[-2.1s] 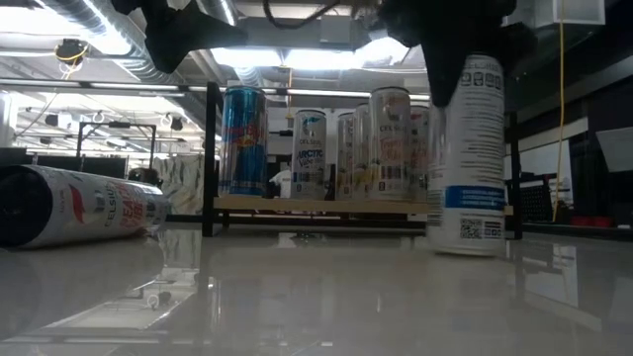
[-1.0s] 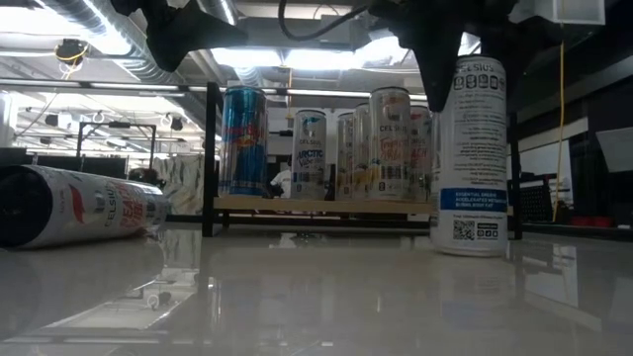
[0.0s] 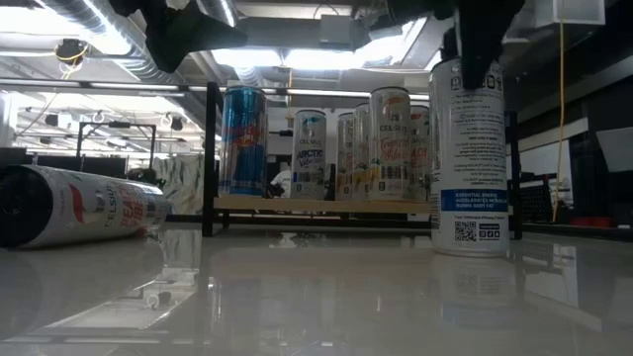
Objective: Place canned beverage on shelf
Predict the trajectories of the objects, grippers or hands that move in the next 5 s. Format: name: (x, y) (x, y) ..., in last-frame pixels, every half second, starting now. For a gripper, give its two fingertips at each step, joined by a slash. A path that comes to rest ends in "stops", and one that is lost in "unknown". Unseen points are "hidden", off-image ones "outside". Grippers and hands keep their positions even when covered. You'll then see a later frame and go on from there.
white and blue Arctic Vibe can: (469, 156) (469, 156) (469, 156) (469, 156) (464, 155) (452, 154) (438, 151) (433, 149) (433, 148) stops
robot's right gripper: (467, 93)/(462, 117) (502, 97)/(435, 113) (492, 100)/(419, 113) (479, 103)/(430, 112) (445, 103)/(444, 117) (426, 101)/(468, 117) (413, 95)/(458, 114) (410, 94)/(455, 114) (416, 91)/(461, 112) (407, 86)/(452, 111) (407, 86)/(452, 111)

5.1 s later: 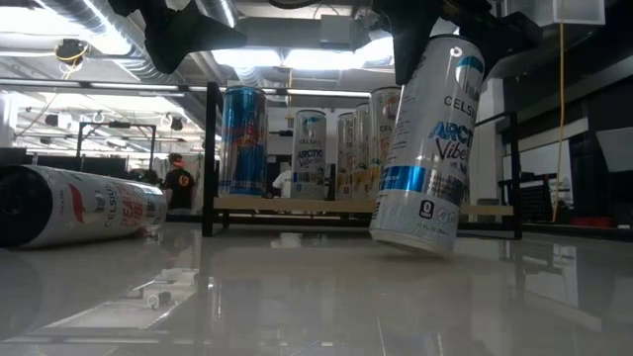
white and blue Arctic Vibe can: (429, 145) (427, 146) (419, 146) (411, 146) (407, 145) (412, 144) (417, 144) stops
robot's right gripper: (407, 86)/(452, 111) (402, 87)/(450, 112) (393, 82)/(457, 116) (353, 55)/(421, 104) (353, 50)/(402, 102) (372, 37)/(378, 89) (373, 3)/(346, 63) outside/(351, 41) (463, 57)/(364, 63) (463, 72)/(365, 76) (476, 78)/(375, 84)

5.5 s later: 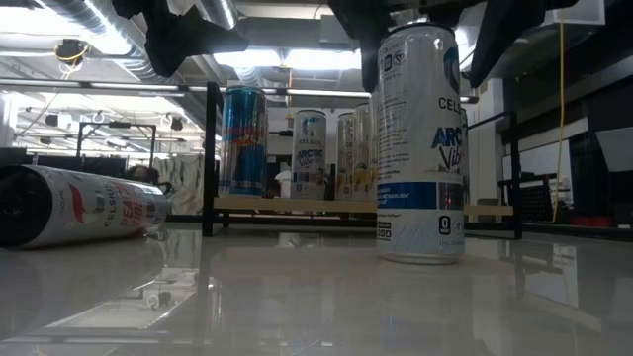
white and blue Arctic Vibe can: (420, 143) (412, 144) (384, 138) (352, 131) (324, 132) (320, 141) (318, 145) stops
robot's right gripper: (467, 87)/(368, 91) (436, 97)/(374, 100) (388, 50)/(345, 60) (343, 76)/(326, 80) (330, 103)/(319, 106) (324, 123)/(313, 123) (324, 124)/(313, 122) (324, 124)/(312, 122) (325, 124)/(311, 122) (327, 126)/(313, 121) (336, 70)/(323, 73)

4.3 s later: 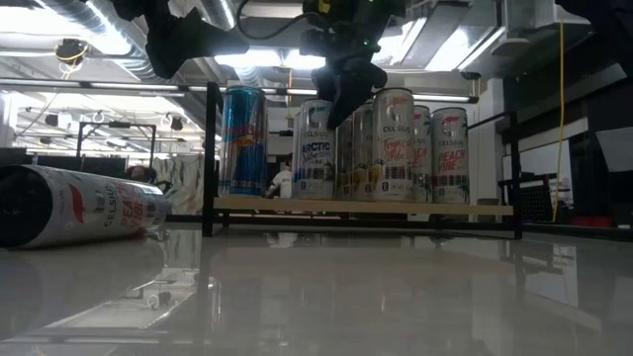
white and red Peach Vibe can: (77, 206) (77, 206) (77, 206) (77, 206) (77, 206) (77, 206) (77, 206) (77, 206) (85, 206) (105, 207) (123, 208)
robot's left gripper: (248, 48)/outside (248, 49)/outside (253, 49)/outside (268, 23)/outside (150, 51)/outside (37, 127)/(85, 97) outside/(34, 166) outside/(38, 173) (8, 209)/(81, 196) (37, 208)/(106, 197) (73, 206)/(132, 200)
robot's right gripper: (328, 128)/(314, 123) (326, 99)/(313, 96) (367, 14)/(345, 34) outside (486, 57)/(411, 92) (453, 71)/(386, 102) stops

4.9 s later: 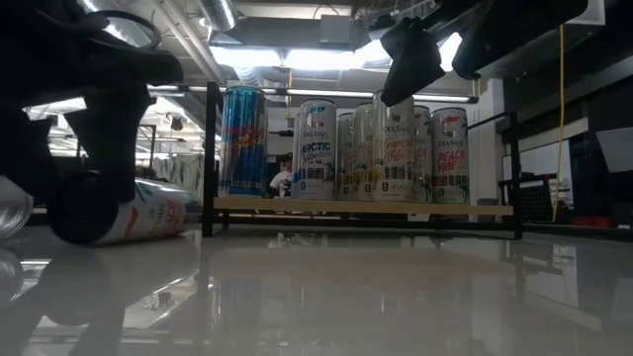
white and red Peach Vibe can: (122, 208) (129, 208) (135, 209) (136, 209) (136, 209) (136, 209) (136, 209) (136, 209) (136, 209) hidden hidden
robot's left gripper: (67, 206)/(128, 200) (87, 203)/(144, 196) (86, 203)/(143, 197) (97, 201)/(152, 193) (103, 202)/(171, 193) (100, 202)/(168, 193) (90, 233)/(162, 228) (95, 234)/(157, 229) (83, 225)/(138, 220) (8, 135)/(60, 116) outside
robot's right gripper: (453, 71)/(385, 102) (453, 71)/(386, 102) (453, 71)/(386, 102) (453, 71)/(386, 102) (453, 71)/(386, 102) (453, 71)/(386, 102) (453, 71)/(386, 102) (453, 71)/(386, 102) (453, 71)/(385, 102) (437, 52)/(373, 88) outside/(343, 48)

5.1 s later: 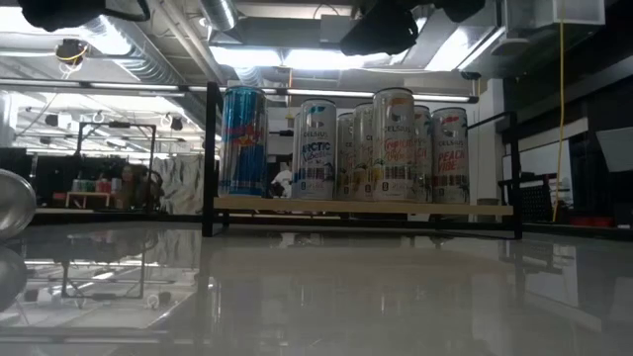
robot's left gripper: outside outside outside outside outside outside outside (20, 3)/outside outside outside outside
robot's right gripper: outside/(344, 48) (399, 20)/(344, 65) (398, 42)/(342, 82) (398, 42)/(342, 82) (398, 42)/(342, 82) (398, 42)/(342, 82) (398, 41)/(342, 81) (395, 36)/(344, 84) (381, 33)/(347, 92) (363, 41)/(343, 95) (361, 42)/(343, 96)

